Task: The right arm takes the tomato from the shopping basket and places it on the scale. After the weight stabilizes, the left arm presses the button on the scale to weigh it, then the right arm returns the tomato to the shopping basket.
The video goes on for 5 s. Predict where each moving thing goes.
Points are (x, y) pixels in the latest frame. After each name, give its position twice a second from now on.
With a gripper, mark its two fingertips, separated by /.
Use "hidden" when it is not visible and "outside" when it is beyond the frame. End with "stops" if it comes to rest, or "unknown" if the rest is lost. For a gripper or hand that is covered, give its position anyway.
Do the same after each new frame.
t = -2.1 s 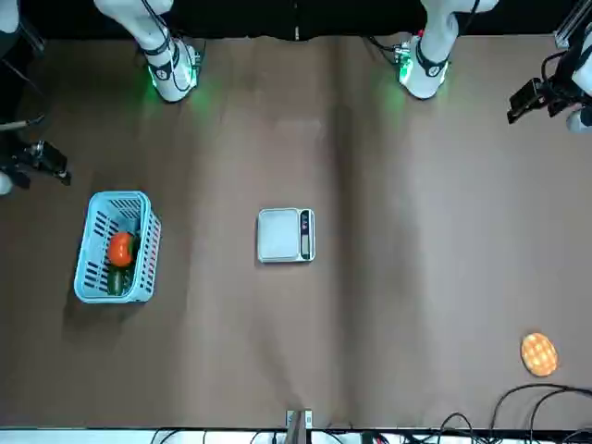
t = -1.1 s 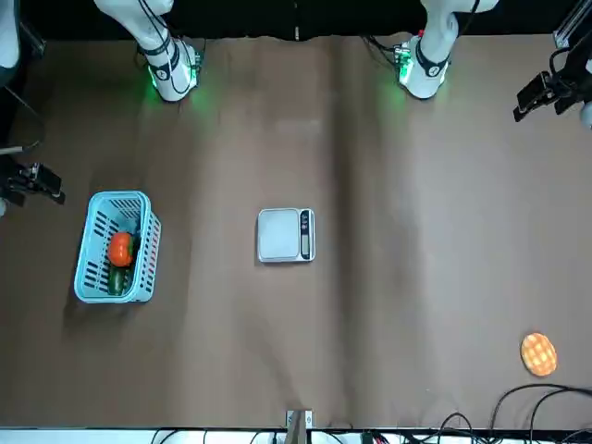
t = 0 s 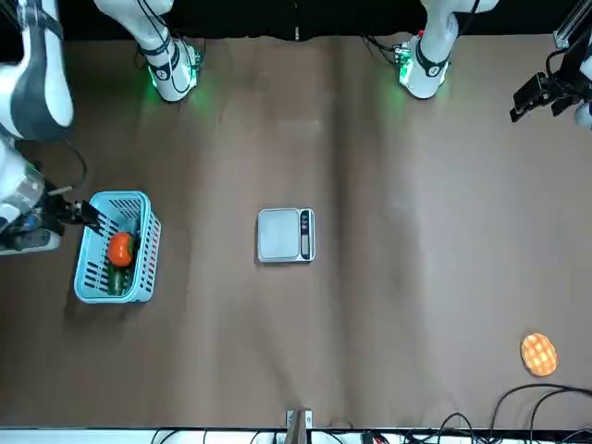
red tomato: (121, 249) (121, 249) (121, 249) (121, 249) (121, 249) (121, 249) (121, 248) (115, 241) (117, 240) (174, 228) (226, 222)
left gripper: (100, 234)/(102, 228) (113, 241)/(116, 232) (125, 249)/(128, 236) (128, 253)/(130, 239) (130, 254)/(131, 240) (130, 254)/(131, 241) (130, 253)/(131, 240) (124, 246)/(125, 233) (125, 245)/(129, 230) (175, 234)/(186, 222) (223, 227)/(238, 217)
right gripper: (512, 122)/(511, 114) (504, 130)/(502, 122) (495, 138)/(493, 130) (479, 147)/(478, 139) (464, 157)/(463, 149) (460, 160)/(459, 153) (467, 161)/(466, 153) (475, 165)/(475, 158) stops

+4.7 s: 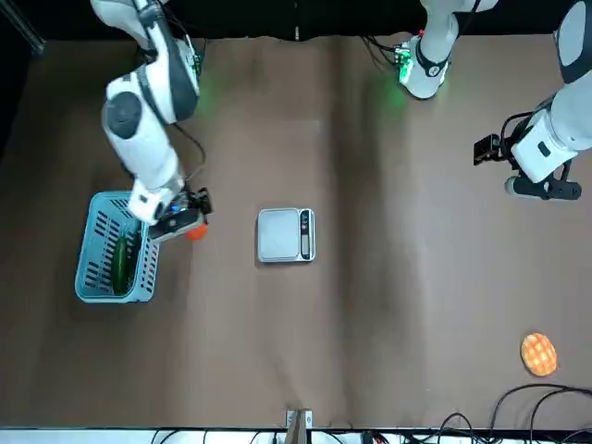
red tomato: (193, 225) (242, 221) (271, 226) (278, 231) stops
left gripper: (191, 230)/(205, 219) (239, 225)/(255, 216) (267, 230)/(284, 222) (274, 236)/(291, 227) stops

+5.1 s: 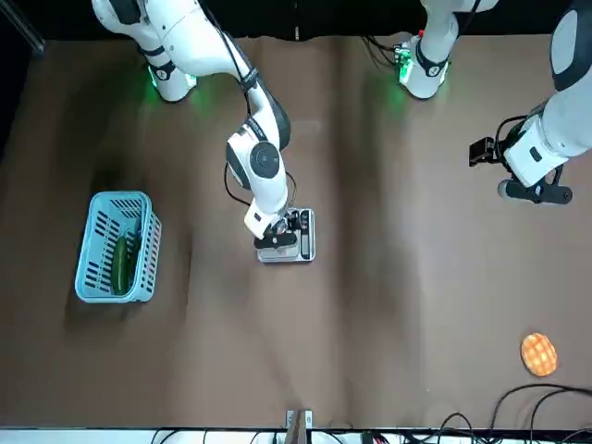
red tomato: (278, 234) (274, 236) (270, 239) (267, 239) (263, 239) stops
left gripper: (272, 239)/(295, 227) (270, 236)/(294, 224) (268, 234)/(292, 222) (267, 235)/(291, 223) (265, 237)/(289, 225) (262, 239)/(286, 227) (244, 248)/(265, 233) (175, 254)/(188, 238) (113, 232)/(117, 217) (86, 204)/(86, 190) (88, 194)/(87, 180)
right gripper: (470, 166)/(469, 161) (469, 166)/(469, 160) (469, 166)/(468, 160) (469, 166)/(468, 160) (468, 166)/(467, 160) (468, 166)/(467, 160) (467, 167)/(466, 162) (454, 177)/(453, 172) (424, 182)/(423, 178) (406, 196)/(405, 192) (401, 204)/(400, 200)

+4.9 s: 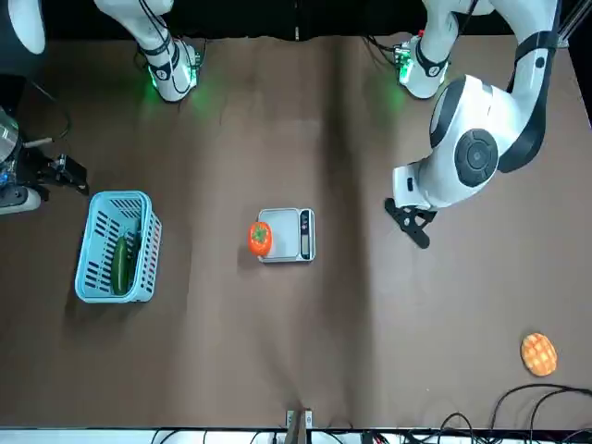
right gripper: (402, 203)/(401, 199) (396, 207)/(395, 204) (389, 212)/(388, 209) (381, 217)/(379, 214) (352, 227)/(350, 224) (334, 225)/(332, 223) (318, 224)/(317, 222) (313, 223)/(311, 221) (309, 226)/(308, 224) stops

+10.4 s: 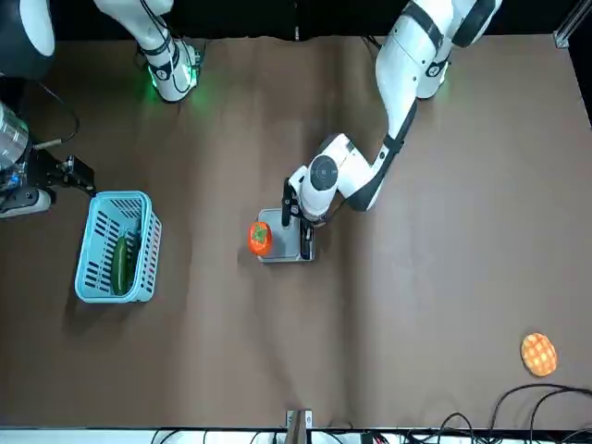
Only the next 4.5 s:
right gripper: (305, 228)/(303, 227) (305, 228)/(303, 226) (306, 228)/(304, 226) (314, 230)/(312, 228) (337, 226)/(335, 224) (364, 222)/(362, 220) (389, 218)/(387, 216) (413, 215)/(412, 212) (433, 211)/(432, 208) (463, 208)/(461, 204)

